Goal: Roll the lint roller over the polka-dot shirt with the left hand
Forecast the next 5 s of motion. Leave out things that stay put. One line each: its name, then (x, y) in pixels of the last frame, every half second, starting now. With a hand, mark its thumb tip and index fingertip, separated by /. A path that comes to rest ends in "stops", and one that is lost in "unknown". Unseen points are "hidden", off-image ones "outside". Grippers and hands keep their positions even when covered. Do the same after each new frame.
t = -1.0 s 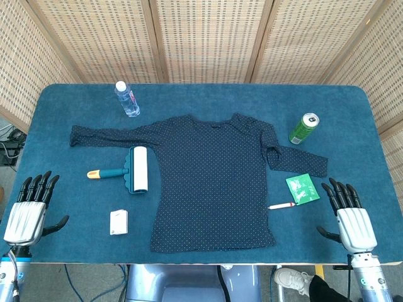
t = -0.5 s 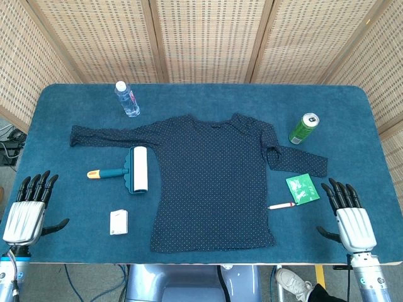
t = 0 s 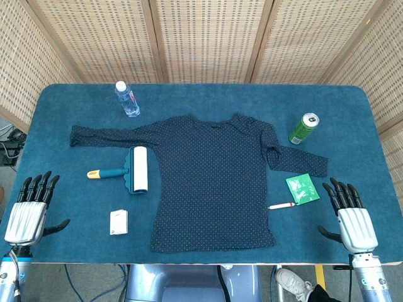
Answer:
teal lint roller: (127, 171) (127, 171) (127, 171) (127, 171) (127, 171) (127, 171) (127, 170) (134, 164) (144, 161) (155, 165) (173, 168)
left robot hand: (69, 220)/(59, 176) (70, 212)/(58, 167) (86, 196)/(83, 164) (96, 182)/(96, 159) (101, 182)/(103, 164) (108, 182)/(107, 167) (107, 179)/(107, 167) (113, 171)/(113, 160) (123, 167)/(124, 158) (133, 170)/(137, 159) (152, 172)/(158, 163)
right robot hand: (318, 227)/(323, 183) (318, 227)/(324, 183) (318, 226)/(324, 182) (320, 225)/(327, 181) (321, 225)/(327, 181) (320, 225)/(326, 181) (319, 225)/(326, 181) (321, 225)/(328, 181) (324, 223)/(332, 179) stops

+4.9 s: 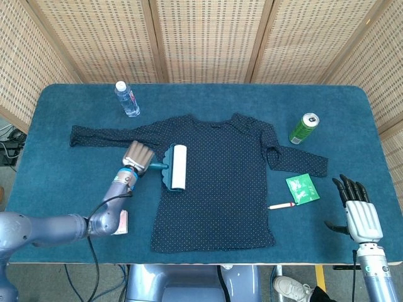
teal lint roller: (166, 167) (200, 173) (200, 175) (164, 169) (161, 167) (184, 169) (186, 170) (163, 169) (143, 167) (134, 169) (131, 170)
left robot hand: (144, 171)/(150, 162) (184, 177)/(188, 169) (188, 176)/(191, 169) (149, 171)/(152, 163) (147, 170)/(149, 161) (172, 173)/(174, 165) (175, 175)/(176, 166) (148, 174)/(150, 164) (123, 173)/(126, 162) (117, 175)/(121, 148) (113, 182)/(117, 144)
right robot hand: (325, 222)/(332, 179) (324, 223)/(331, 179) (324, 224)/(331, 180) (320, 226)/(325, 182) (318, 227)/(324, 183) (320, 226)/(326, 182) (320, 226)/(325, 182) (317, 228)/(321, 184) (314, 230)/(317, 186) (313, 229)/(317, 185) (319, 225)/(325, 181)

